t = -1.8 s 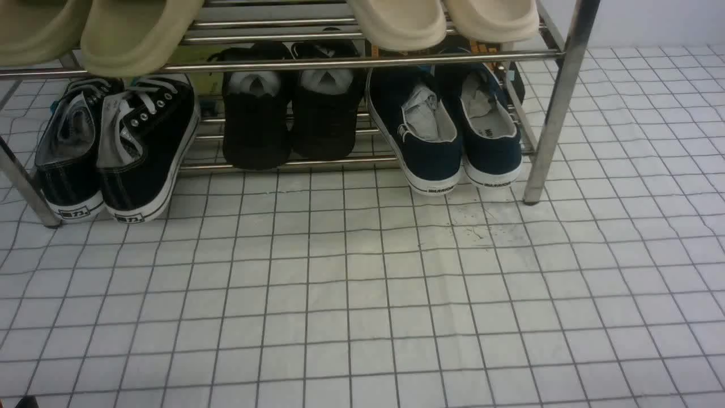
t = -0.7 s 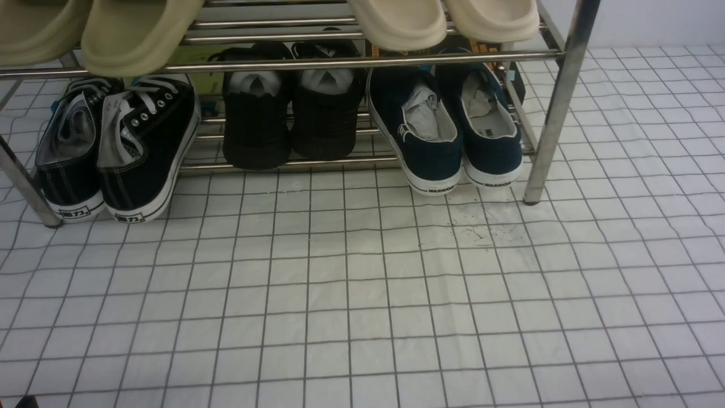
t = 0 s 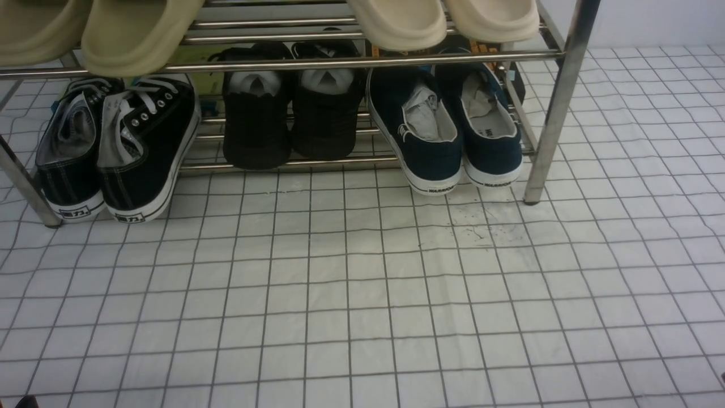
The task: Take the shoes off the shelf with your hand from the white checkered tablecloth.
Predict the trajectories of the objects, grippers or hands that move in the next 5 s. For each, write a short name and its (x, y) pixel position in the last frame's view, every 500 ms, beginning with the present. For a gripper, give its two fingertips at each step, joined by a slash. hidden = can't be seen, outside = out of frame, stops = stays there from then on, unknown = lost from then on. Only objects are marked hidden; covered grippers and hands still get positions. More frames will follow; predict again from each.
navy slip-on shoe: (413, 122) (413, 122) (413, 122) (413, 122) (413, 122) (415, 126) (424, 141) (421, 213) (402, 236) (394, 262) (389, 273)
robot's right gripper: outside outside (609, 281)/(610, 280) (441, 183)/(449, 179) (394, 146)/(429, 118) (407, 160)/(418, 150) (429, 154)/(433, 152) (392, 251)/(396, 248) (368, 269)/(373, 267) (352, 307)/(365, 302) (350, 287)/(389, 270)

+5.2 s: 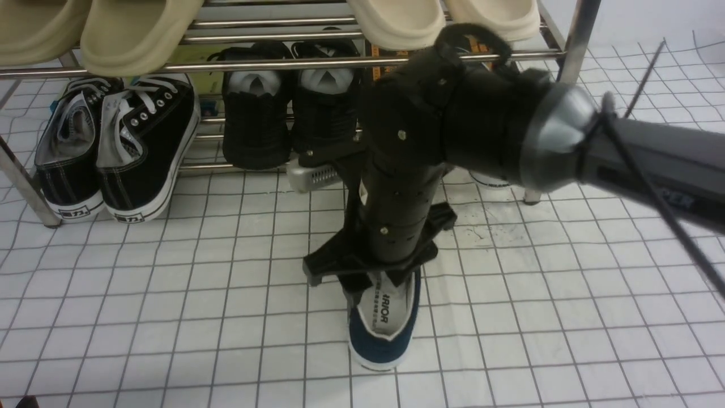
navy slip-on shoe: (476, 114) (476, 114) (476, 114) (476, 114) (476, 114) (489, 151) (505, 196) (511, 239) (503, 272) (485, 267) (482, 276)
robot's right gripper: (350, 296)/(390, 279) (364, 343)/(369, 341) (337, 325)/(377, 307) (402, 175)/(420, 166) (470, 135)/(495, 127) (474, 147)/(490, 140) (499, 146)/(502, 145) (504, 272)/(507, 271) (497, 316)/(501, 315) (453, 283)/(458, 283) (459, 248)/(488, 242)

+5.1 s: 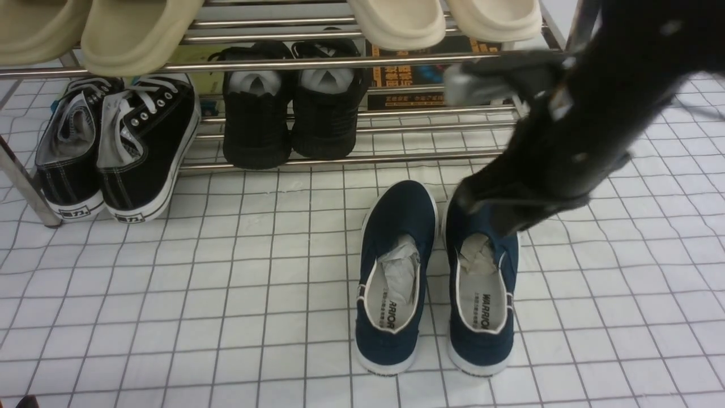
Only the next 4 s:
robot's right gripper: (494, 227)/(511, 222) outside (687, 277)/(688, 277) (667, 355)/(668, 354) outside outside outside outside outside

